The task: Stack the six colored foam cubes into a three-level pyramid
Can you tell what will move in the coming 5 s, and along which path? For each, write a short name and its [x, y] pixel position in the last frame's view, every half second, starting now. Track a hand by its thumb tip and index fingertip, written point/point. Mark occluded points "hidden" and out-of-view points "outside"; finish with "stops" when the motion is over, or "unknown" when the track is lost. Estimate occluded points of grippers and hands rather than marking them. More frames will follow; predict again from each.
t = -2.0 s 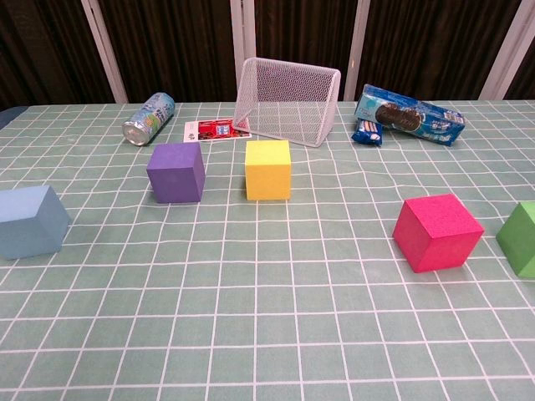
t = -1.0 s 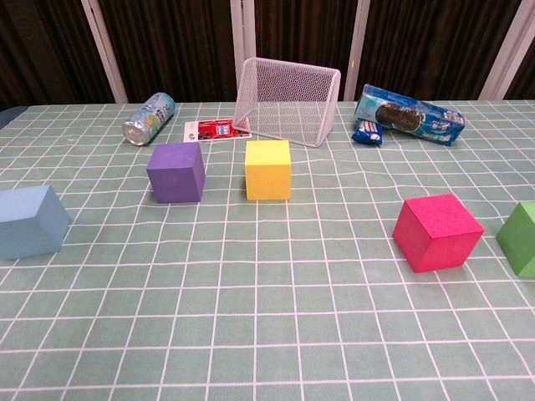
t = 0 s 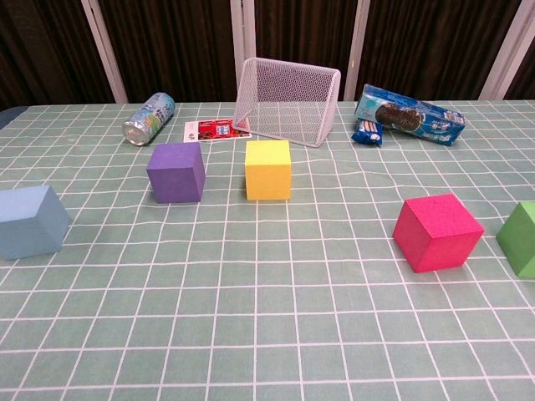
purple foam cube: [176, 172] [176, 172] [176, 172] [176, 172] [176, 172] [178, 171] [190, 170] [199, 166] [207, 170] [212, 172] [217, 171]
left robot hand: outside [8, 124]/[33, 25] [102, 140]/[125, 66] [139, 161]/[161, 96] [161, 175]/[182, 113] [172, 179]/[191, 122] [186, 176]/[205, 124] [196, 173]/[215, 119] [204, 177]/[223, 124] [210, 179]/[228, 127] [216, 179]/[234, 125]

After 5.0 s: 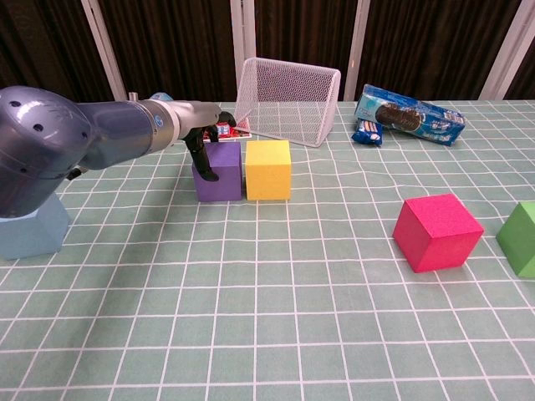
left robot hand: [216, 179]/[234, 125] [218, 180]/[236, 126] [217, 180]/[235, 126] [218, 181]/[236, 127] [221, 180]/[237, 127] [222, 182]/[239, 130] [216, 189]/[237, 131] [199, 174]/[221, 109] [155, 141]/[176, 58] [43, 150]/[59, 52] outside

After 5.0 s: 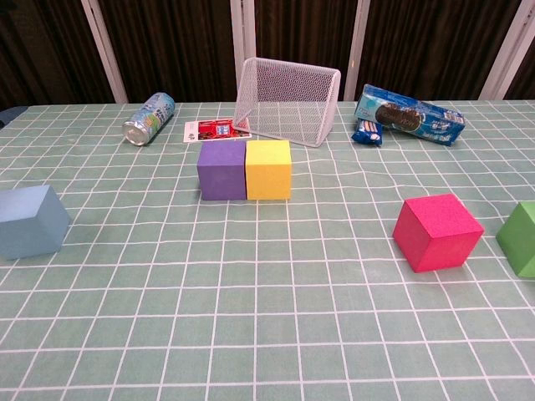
red foam cube: [437, 233] [437, 233] [437, 233] [437, 233] [437, 233] [432, 224] [409, 181] [382, 161] [348, 161] [328, 166] [319, 164]
right robot hand: outside [500, 228]/[446, 138] [461, 242]/[408, 161] [458, 249]/[407, 176] [454, 250]/[410, 189] [441, 234]/[403, 175] [416, 189]/[385, 134] [385, 167]/[362, 119] [349, 166]/[329, 121] [329, 171]/[310, 125] [319, 169]/[301, 124]

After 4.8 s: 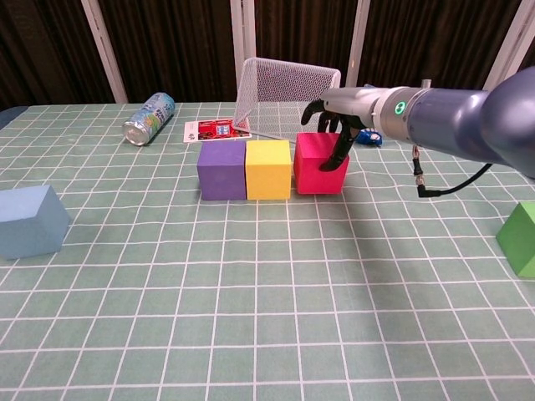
right robot hand: [322, 168]/[303, 123] [315, 170]/[298, 126] [313, 174]/[296, 129] [314, 176]/[295, 126] [317, 178]/[295, 124] [331, 181]/[307, 123] [394, 168]/[366, 98] [459, 147]/[429, 66] outside outside outside

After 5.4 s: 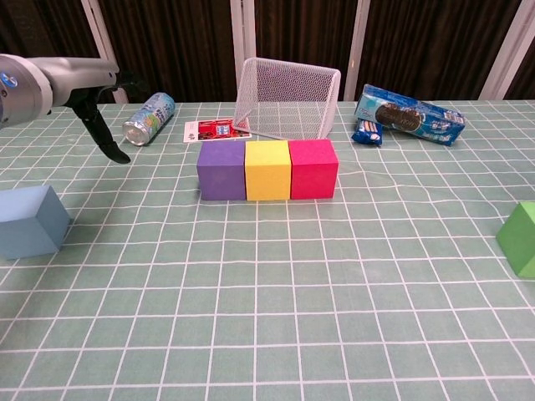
left robot hand: [128, 160]/[148, 89] [149, 171]/[167, 106] [187, 170]/[205, 108] [212, 179]/[228, 120] [224, 188]/[240, 131] [221, 190]/[238, 132] [218, 191]/[234, 133] [215, 192]/[231, 134] [209, 183]/[227, 123] [184, 172]/[203, 111] [150, 183]/[171, 122]

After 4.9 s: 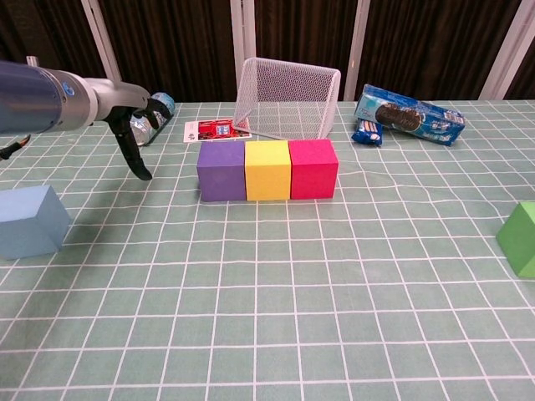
left robot hand: [149, 178]/[169, 116] [156, 202]/[178, 145] [160, 212]/[181, 156] [165, 217]/[186, 161] [175, 220]/[196, 163] [180, 220]/[201, 163] [184, 220]/[205, 163] [171, 210]/[192, 152] [123, 171]/[138, 99] [71, 128]/[77, 37] outside

